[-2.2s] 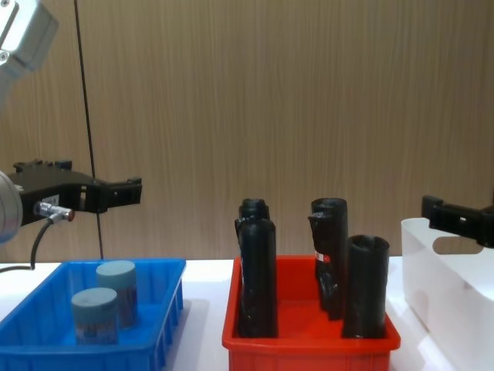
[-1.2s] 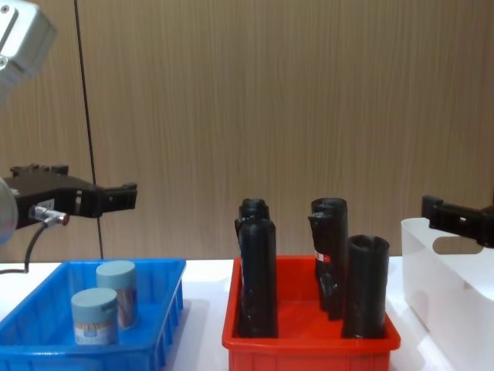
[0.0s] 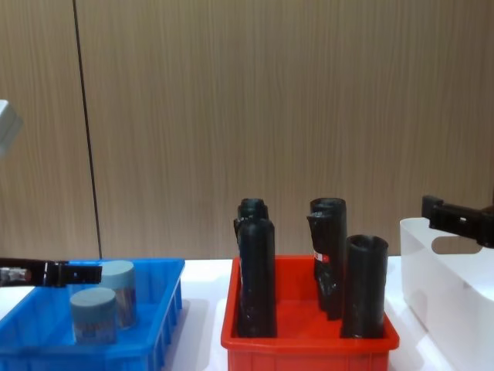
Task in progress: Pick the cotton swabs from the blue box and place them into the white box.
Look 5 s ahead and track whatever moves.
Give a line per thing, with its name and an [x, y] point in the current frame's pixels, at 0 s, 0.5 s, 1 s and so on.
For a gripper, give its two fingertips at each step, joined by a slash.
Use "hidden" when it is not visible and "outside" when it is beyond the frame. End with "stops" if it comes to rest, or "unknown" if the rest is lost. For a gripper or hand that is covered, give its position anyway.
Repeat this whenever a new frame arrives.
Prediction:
clear swab jar with light blue lid: [95, 318] [95, 318] [95, 318] [96, 316] [100, 311] [107, 295] [132, 244] [165, 213] [197, 210] [221, 228] [228, 238]
left gripper: [95, 274]/[27, 268] [107, 287]/[46, 279] [118, 299]/[66, 291] [125, 304]/[79, 295] [124, 297]/[83, 288] [126, 279]/[90, 271] [147, 226]/[113, 220] [176, 191]/[145, 187] [204, 185]/[178, 183] [222, 200]/[200, 197] [228, 209]/[208, 205]

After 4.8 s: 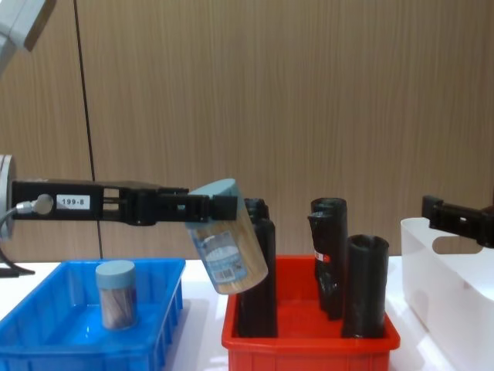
right gripper: [429, 208]/[492, 196] [424, 208]/[492, 196] [399, 216]/[462, 199] [372, 237]/[422, 213] [333, 274]/[375, 240] [305, 279]/[346, 243] [277, 284]/[316, 247] [249, 287]/[289, 249] [220, 287]/[264, 250] [204, 280]/[247, 247] [201, 271]/[232, 249]

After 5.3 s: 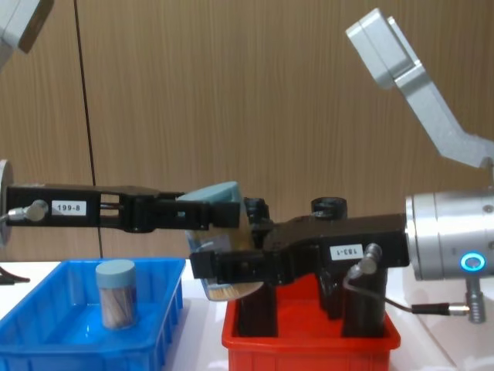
clear swab jar with light blue lid: [221, 241] [228, 234] [302, 215] [391, 188] [465, 175] [491, 194] hidden hidden hidden hidden hidden
left gripper: [230, 215]/[210, 209] [231, 216]/[205, 205] [231, 216]/[205, 204] [231, 216]/[205, 204] [231, 216]/[205, 204] [231, 216]/[205, 204] [231, 216]/[205, 204] [233, 218]/[206, 205] [245, 229]/[208, 212] [254, 237]/[209, 215] [251, 239]/[206, 211]
right gripper: [201, 265]/[222, 250] [208, 257]/[229, 242] [283, 236]/[307, 223] [371, 207]/[400, 198] [447, 191]/[473, 183] [485, 204]/[492, 197] [492, 224]/[492, 213] [491, 230]/[492, 218] [473, 234]/[492, 220] [447, 230]/[492, 217] [432, 214]/[492, 201]

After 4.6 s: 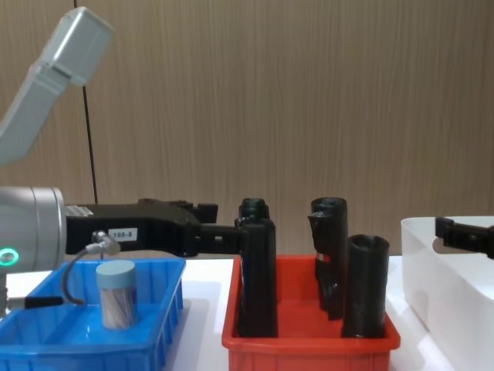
left gripper: [255, 238]/[209, 215] [250, 239]/[205, 209] [249, 224]/[195, 196] [247, 210]/[184, 182] [246, 199]/[175, 171] stops
right gripper: [442, 229]/[492, 216] [429, 210]/[492, 197] [429, 209]/[492, 197] [429, 209]/[492, 196] [427, 211]/[492, 198] [417, 227]/[482, 212] [407, 243]/[471, 226] [391, 257]/[453, 238] [370, 269]/[428, 249] [350, 281]/[404, 259] [330, 281]/[374, 261]

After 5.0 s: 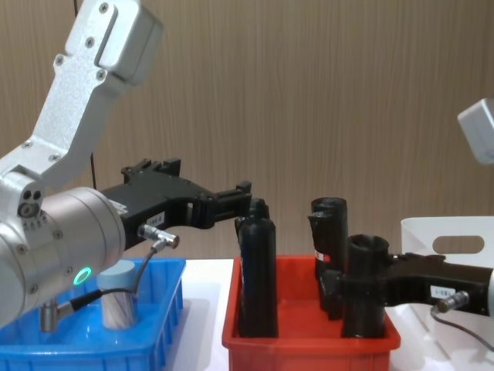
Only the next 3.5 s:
black garbage bag roll: [366, 287] [357, 287] [398, 239] [439, 191] [479, 143] [482, 187] [484, 230] [486, 265]
right gripper: [330, 281]/[374, 261] [334, 273]/[361, 261] [381, 223]/[405, 213] [428, 173]/[450, 165] [475, 124]/[492, 117] [481, 150]/[492, 143] [488, 176]/[492, 169] [492, 197]/[492, 189]

